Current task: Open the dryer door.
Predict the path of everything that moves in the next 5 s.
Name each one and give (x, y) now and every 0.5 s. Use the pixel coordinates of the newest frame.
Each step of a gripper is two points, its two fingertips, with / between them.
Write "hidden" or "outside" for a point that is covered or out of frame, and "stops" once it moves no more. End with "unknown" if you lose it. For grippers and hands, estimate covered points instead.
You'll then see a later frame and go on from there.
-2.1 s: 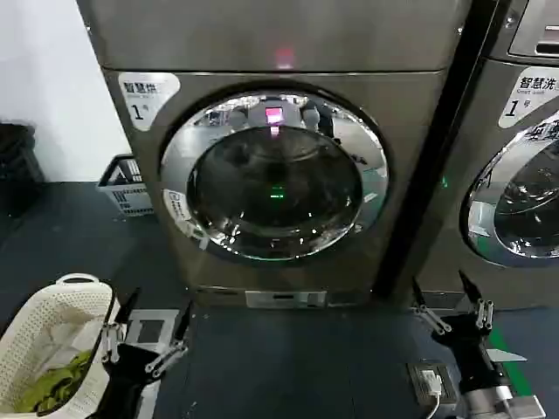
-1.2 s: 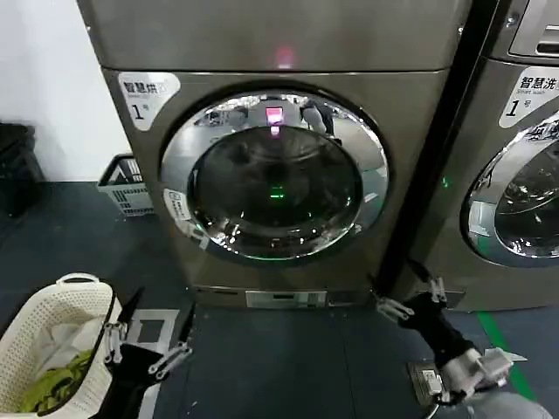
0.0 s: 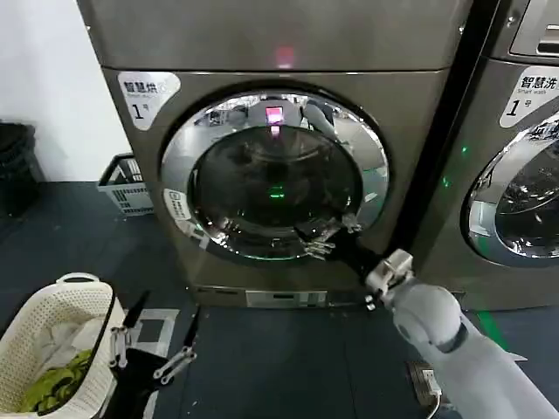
left gripper: (148, 291)/(199, 305) (149, 291)/(200, 305) (149, 291)/(200, 305) (149, 290)/(200, 304) (149, 289)/(200, 304) (149, 288)/(200, 304) (148, 288)/(199, 303) (147, 287)/(198, 303) (144, 287)/(195, 302) (138, 285)/(189, 300) (123, 280)/(174, 292)
right gripper: (294, 228)/(328, 205) (271, 228)/(304, 204) (255, 225)/(286, 200) (231, 223)/(262, 198) (205, 222)/(236, 196) (192, 221)/(220, 194) (181, 220)/(206, 193) (173, 221)/(195, 192) (171, 230)/(194, 199) (170, 241)/(193, 207) (172, 256)/(191, 218)

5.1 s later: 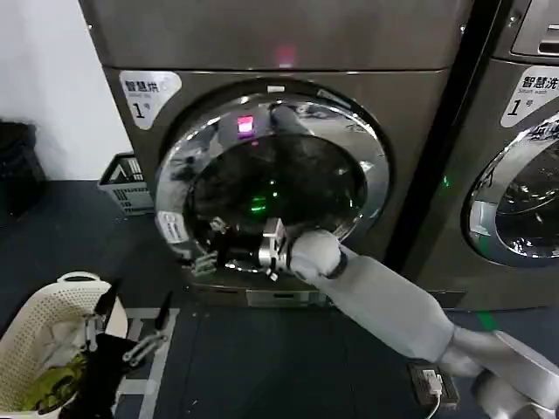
round chrome and glass dryer door: (272, 185) (269, 198) (267, 211) (269, 225) (274, 230) (285, 240) (322, 261) (387, 282) (445, 280) (493, 254) (486, 222)
left gripper: (120, 279)/(171, 291) (91, 253)/(141, 265) (76, 229)/(123, 244) (120, 214)/(159, 238) (167, 208)/(196, 244) (207, 210)/(228, 255) (255, 216)/(279, 264) (306, 218)/(335, 260) (351, 216)/(379, 258) (393, 212)/(413, 256) (397, 209)/(415, 251)
right gripper: (173, 259)/(190, 221) (175, 285)/(190, 241) (182, 313)/(194, 262) (209, 340)/(217, 281) (247, 342)/(260, 283) (316, 321)/(341, 272) (381, 299)/(412, 260) outside outside outside outside

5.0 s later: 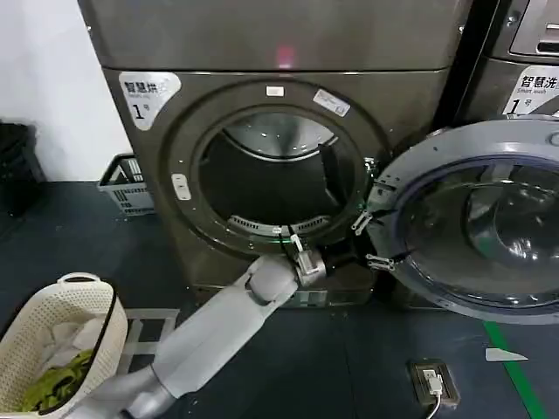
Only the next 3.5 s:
round chrome and glass dryer door: (486, 222) (489, 227) (491, 231) stops
left gripper: (397, 209)/(415, 251) (386, 210)/(405, 251) (358, 217)/(376, 257) (260, 251)/(266, 281) (162, 285)/(157, 305) (101, 306)/(90, 329) (52, 304)/(34, 337) (25, 310)/(6, 347)

